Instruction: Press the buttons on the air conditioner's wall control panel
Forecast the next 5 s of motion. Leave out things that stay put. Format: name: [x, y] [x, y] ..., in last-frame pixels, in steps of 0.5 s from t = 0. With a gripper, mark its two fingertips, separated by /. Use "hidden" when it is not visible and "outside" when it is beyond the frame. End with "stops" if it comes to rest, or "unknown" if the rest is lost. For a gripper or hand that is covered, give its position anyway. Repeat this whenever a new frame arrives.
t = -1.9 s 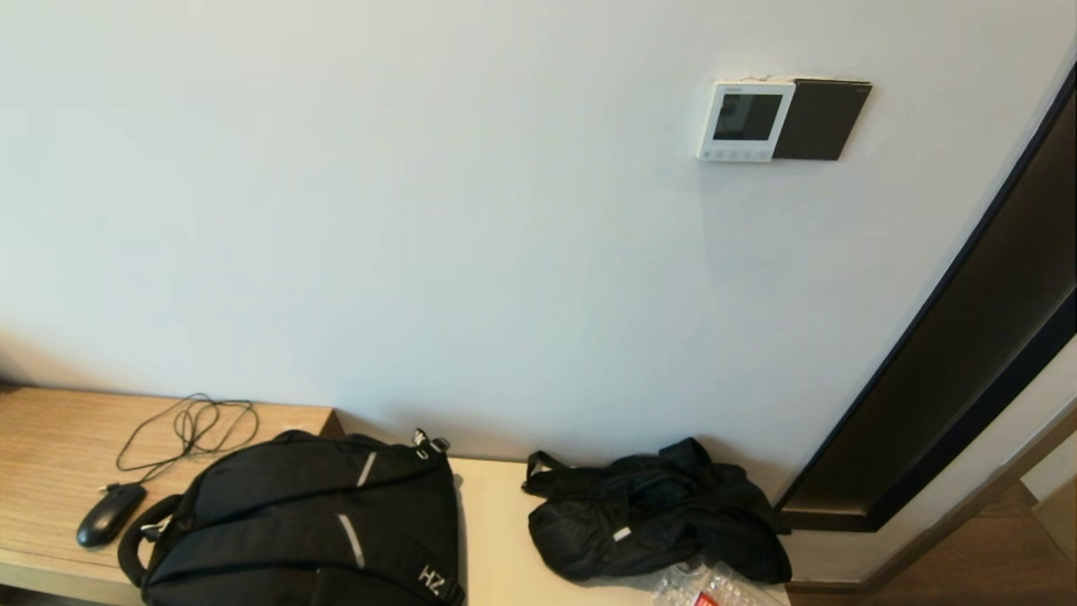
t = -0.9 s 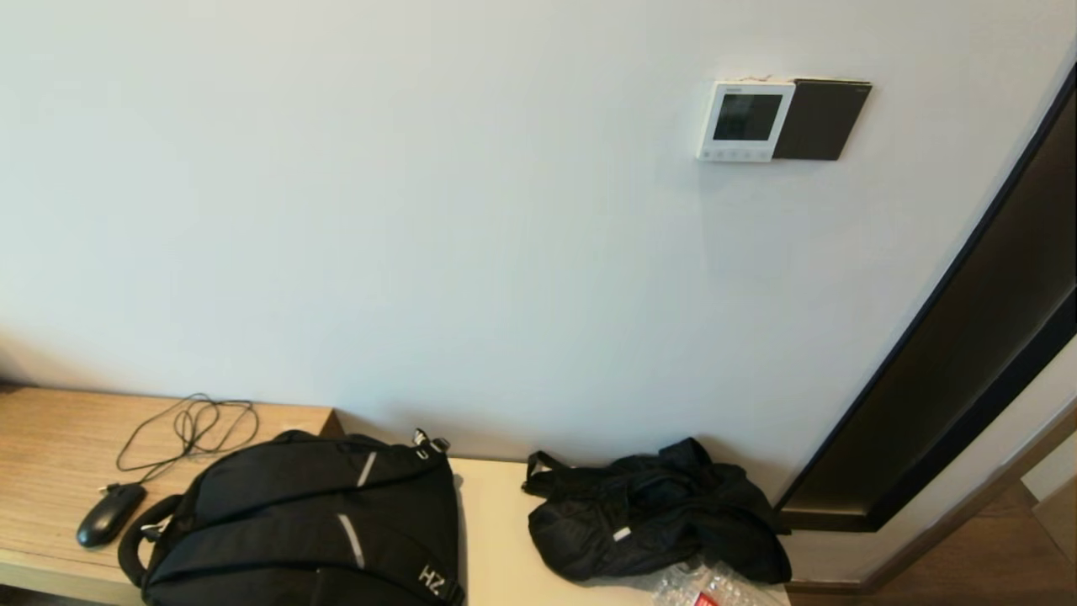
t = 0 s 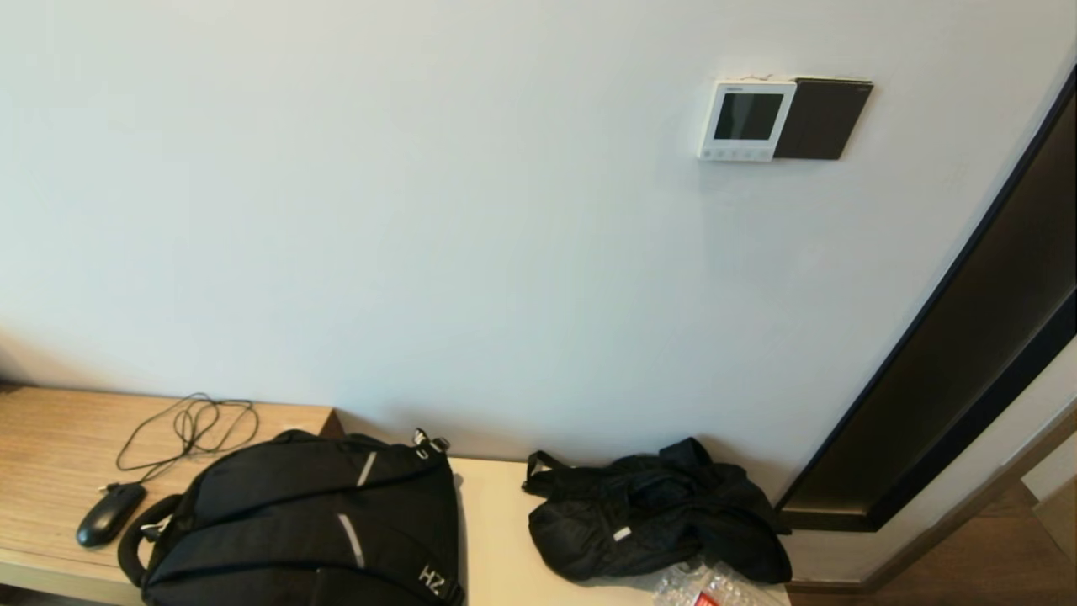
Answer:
robot's right gripper: [1066, 207]/[1071, 207] [879, 132]/[883, 131] [782, 142]/[786, 141] [765, 151]/[768, 151] [757, 149]/[760, 149] [754, 151]/[757, 151] [752, 150]/[755, 150] [738, 150]/[741, 150] [734, 148]/[737, 148] [723, 156]/[726, 156] [724, 148]/[727, 148]

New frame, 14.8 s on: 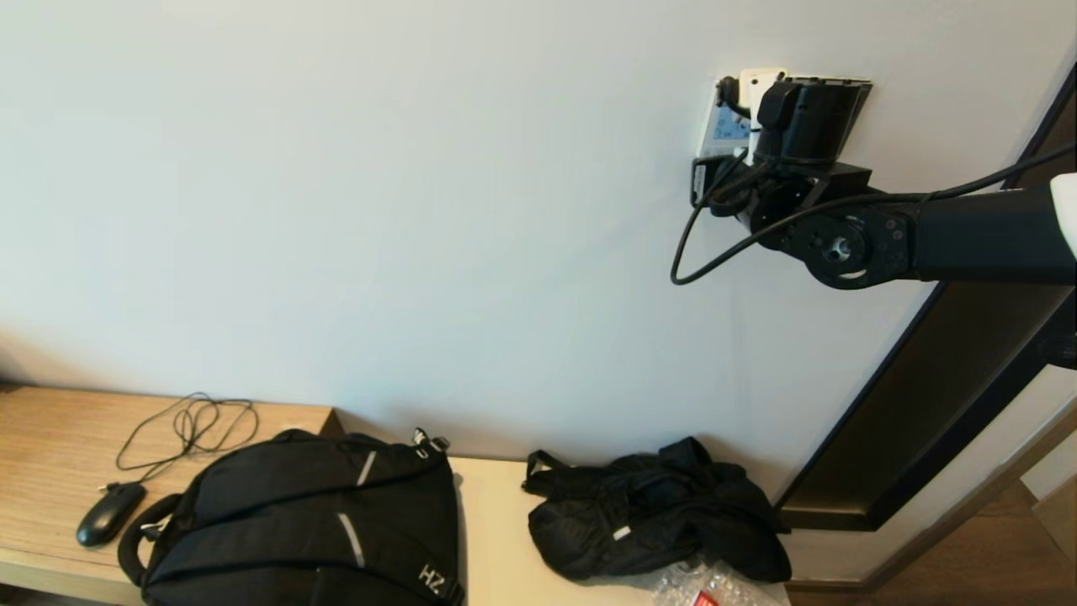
robot's right gripper: [712, 159]/[715, 158] [712, 160]/[715, 160] [720, 153]/[722, 153] [724, 152]/[727, 152] [719, 152]/[722, 152] [718, 161]/[721, 160] [722, 154]/[725, 153] [719, 150]/[722, 150] [720, 154]/[723, 154] [729, 154]/[732, 154] [813, 145]/[817, 145]

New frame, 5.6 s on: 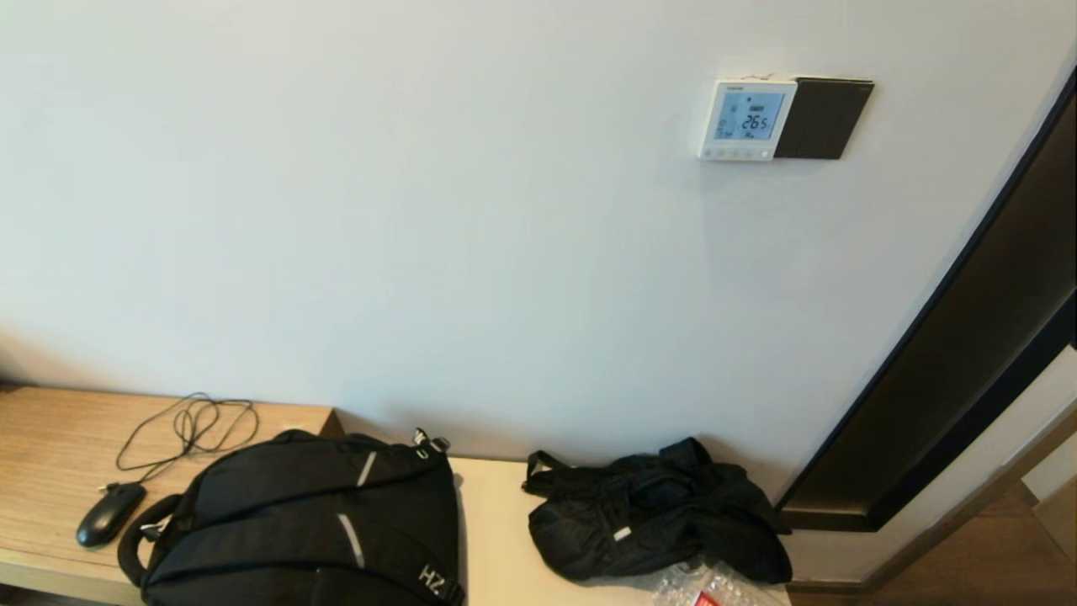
robot's right gripper: [1065, 242]/[1070, 242] outside [1075, 547]/outside outside outside outside outside outside outside outside outside

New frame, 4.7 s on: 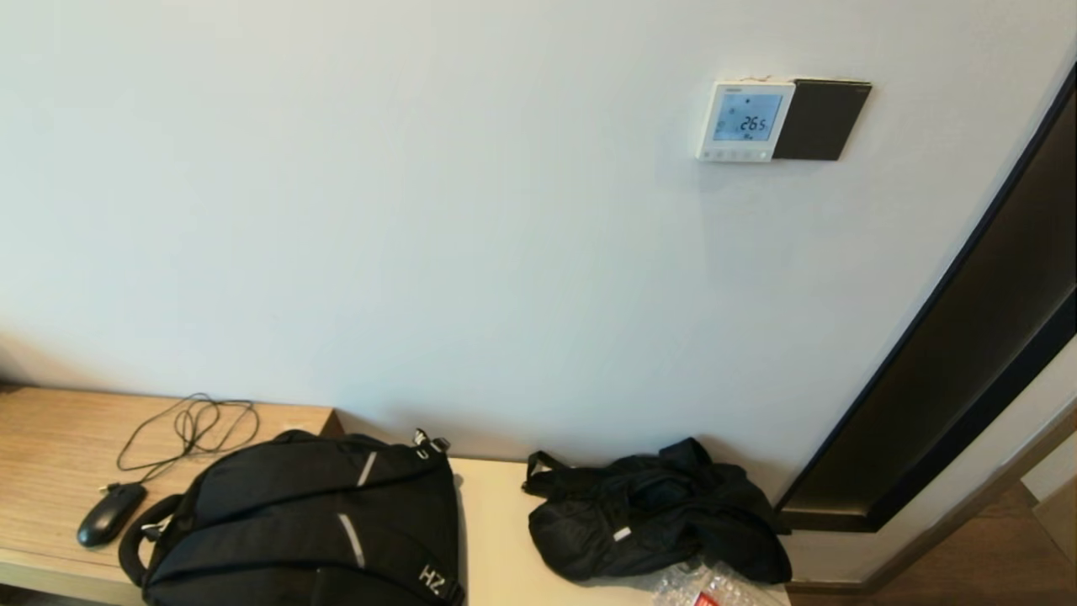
robot's right gripper: outside outside outside [958, 236]/[961, 236] [929, 206]/[932, 206] [880, 188]/[883, 188] [845, 193]/[848, 193] [839, 184]/[841, 184] [827, 166]/[830, 166] [798, 153]/[800, 153] [773, 156]/[776, 155]

